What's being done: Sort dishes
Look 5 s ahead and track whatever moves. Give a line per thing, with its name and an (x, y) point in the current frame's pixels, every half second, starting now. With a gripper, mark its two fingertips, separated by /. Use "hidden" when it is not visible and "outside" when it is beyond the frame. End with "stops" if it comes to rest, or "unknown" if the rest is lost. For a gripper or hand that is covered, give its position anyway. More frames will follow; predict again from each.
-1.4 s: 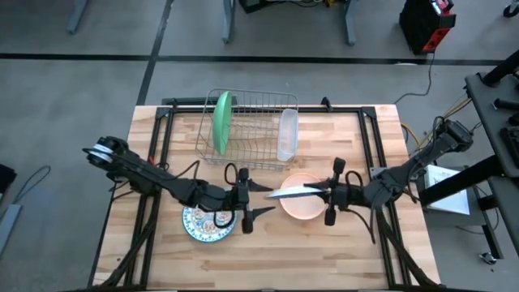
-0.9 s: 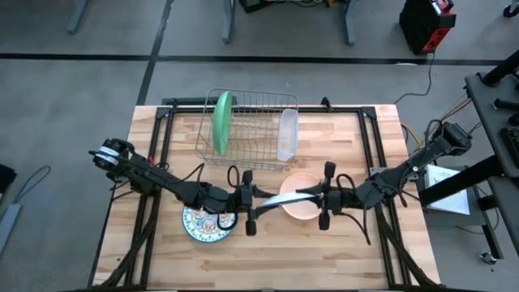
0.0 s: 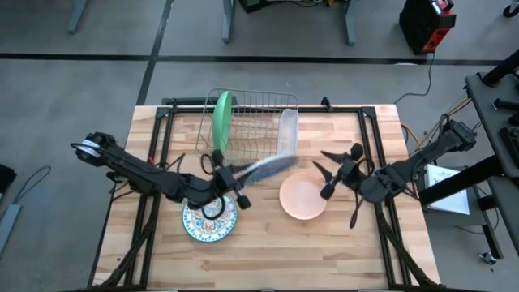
dark blue patterned plate: (267, 170) (254, 144) (242, 118) (237, 111) (237, 114) (238, 113) (238, 113) (238, 114) (239, 118) (239, 121) (239, 123)
left gripper: (253, 165)/(256, 169) (243, 144)/(247, 147) (233, 123)/(237, 125) (231, 120)/(234, 121) (232, 124)/(235, 126) (233, 124)/(236, 126) (233, 124)/(236, 125) (233, 124)/(237, 125) stops
right gripper: (320, 152)/(312, 161) (320, 149)/(312, 158) (319, 147)/(312, 155) (317, 146)/(312, 154) (316, 147)/(311, 155) (316, 147)/(311, 155) (316, 147)/(311, 155) (316, 148)/(311, 156) (314, 152)/(310, 160) (311, 157)/(308, 166) (305, 163)/(303, 171)

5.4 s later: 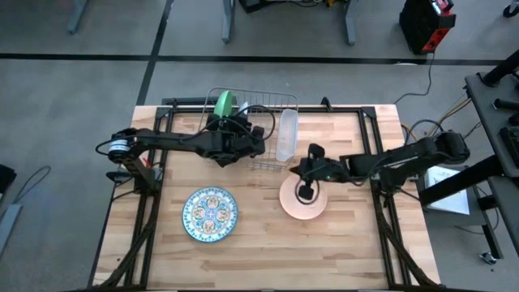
colorful floral plate: (210, 214) (210, 214) (210, 214) (210, 214) (210, 214) (215, 214) (221, 213) (227, 213) (233, 215) (238, 218) (241, 218)
left gripper: (238, 125)/(242, 127) (237, 126)/(244, 127) (225, 145)/(239, 151) (210, 185)/(222, 196) (198, 207)/(209, 219) (205, 210)/(213, 219) (213, 211)/(220, 217) (222, 212)/(226, 214) (223, 209)/(226, 216) (225, 206)/(225, 218) (228, 209)/(226, 223)
right gripper: (290, 169)/(290, 172) (291, 156)/(291, 160) (295, 158)/(295, 162) (300, 173)/(299, 178) (287, 190)/(287, 193) (274, 193)/(274, 197) (261, 194)/(262, 199) (250, 195)/(251, 201) (249, 194)/(250, 200) stops

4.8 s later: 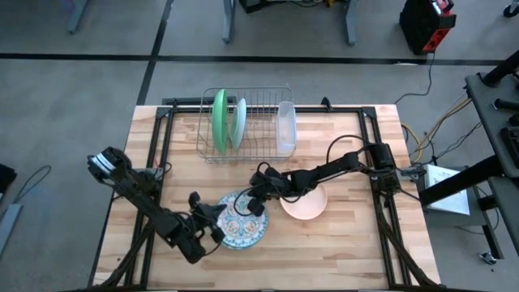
colorful floral plate: (241, 219) (242, 218) (243, 217) (245, 215) (246, 213) (246, 212) (244, 211) (242, 208) (241, 199) (241, 200) (241, 205)
left gripper: (226, 204)/(225, 219) (229, 214)/(227, 227) (233, 223)/(230, 235) (237, 223)/(233, 233) (240, 222)/(235, 232) (240, 222)/(235, 232) (239, 221)/(235, 230) (236, 212)/(234, 218) (225, 204)/(227, 210) (220, 200)/(226, 212) (223, 200)/(226, 212)
right gripper: (247, 192)/(248, 200) (246, 190)/(247, 197) (245, 188)/(247, 195) (257, 185)/(258, 195) (268, 184)/(268, 197) (266, 189)/(266, 201) (259, 193)/(260, 201) (257, 194)/(258, 199) (258, 191)/(260, 195) (260, 192)/(262, 198) (259, 195)/(260, 201)

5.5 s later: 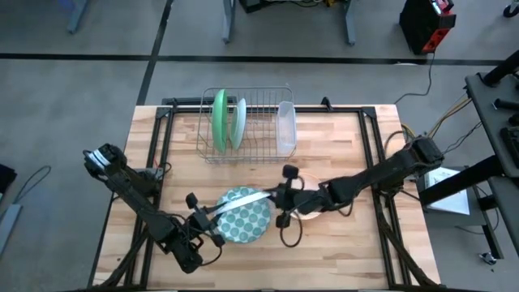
colorful floral plate: (242, 202) (247, 180) (254, 143) (261, 120) (266, 121) (257, 118) (253, 113) (249, 119) (246, 123) (244, 126) (242, 127)
left gripper: (225, 204)/(225, 210) (226, 186)/(227, 192) (238, 155)/(241, 159) (249, 135)/(253, 138) (258, 133)/(262, 135) (251, 129)/(255, 131) (248, 122)/(252, 124) (247, 125)/(251, 127) (243, 127)/(252, 128) (246, 132)/(261, 134) (245, 167)/(259, 173)
right gripper: (262, 191)/(266, 198) (294, 173)/(291, 182) (301, 172)/(297, 180) (305, 173)/(301, 180) (306, 174)/(302, 182) (306, 176)/(302, 183) (306, 176)/(302, 183) (306, 176)/(302, 183) (306, 176)/(302, 183) (303, 181)/(300, 188) (294, 195)/(292, 200)

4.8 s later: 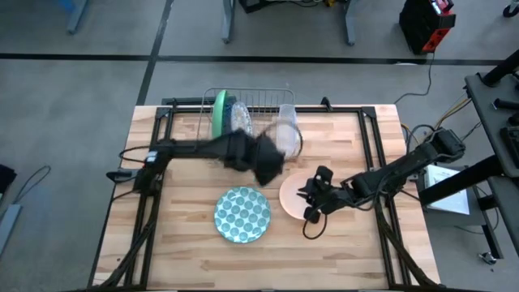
left gripper: (255, 140)/(270, 144) (230, 209)/(242, 218) (223, 217)/(234, 229) (226, 217)/(235, 227) (229, 217)/(236, 226) (230, 214)/(238, 221) (230, 209)/(238, 216) (226, 207)/(234, 214) (219, 215)/(225, 224) (215, 229)/(220, 238) (224, 224)/(227, 233)
right gripper: (298, 189)/(297, 194) (286, 204)/(285, 210) (278, 202)/(274, 211) (270, 197)/(268, 207) (263, 194)/(262, 203) (259, 194)/(260, 202) (259, 196)/(260, 202) (257, 198)/(258, 203) (257, 200)/(259, 204) (259, 203)/(261, 208) (259, 205)/(262, 210)

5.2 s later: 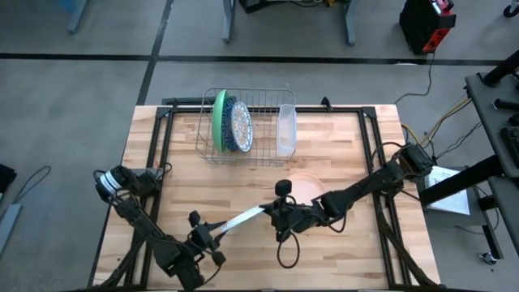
teal dotted plate: (242, 219) (250, 215) (251, 170) (249, 129) (247, 110) (248, 115) (248, 120) (248, 123) stops
left gripper: (228, 221)/(228, 230) (230, 216)/(230, 222) (235, 177)/(238, 182) (238, 140)/(243, 143) (240, 119)/(244, 122) (243, 122)/(247, 124) (244, 126)/(248, 127) (244, 128)/(249, 130) (240, 129)/(255, 133) (258, 160)/(270, 170) (276, 192)/(282, 203)
right gripper: (259, 205)/(262, 210) (272, 200)/(272, 206) (291, 193)/(290, 201) (303, 188)/(300, 197) (303, 187)/(299, 196) (303, 187)/(299, 196) (303, 187)/(299, 196) (303, 187)/(299, 197) (303, 187)/(299, 198) (315, 187)/(312, 200) (317, 182)/(313, 195)

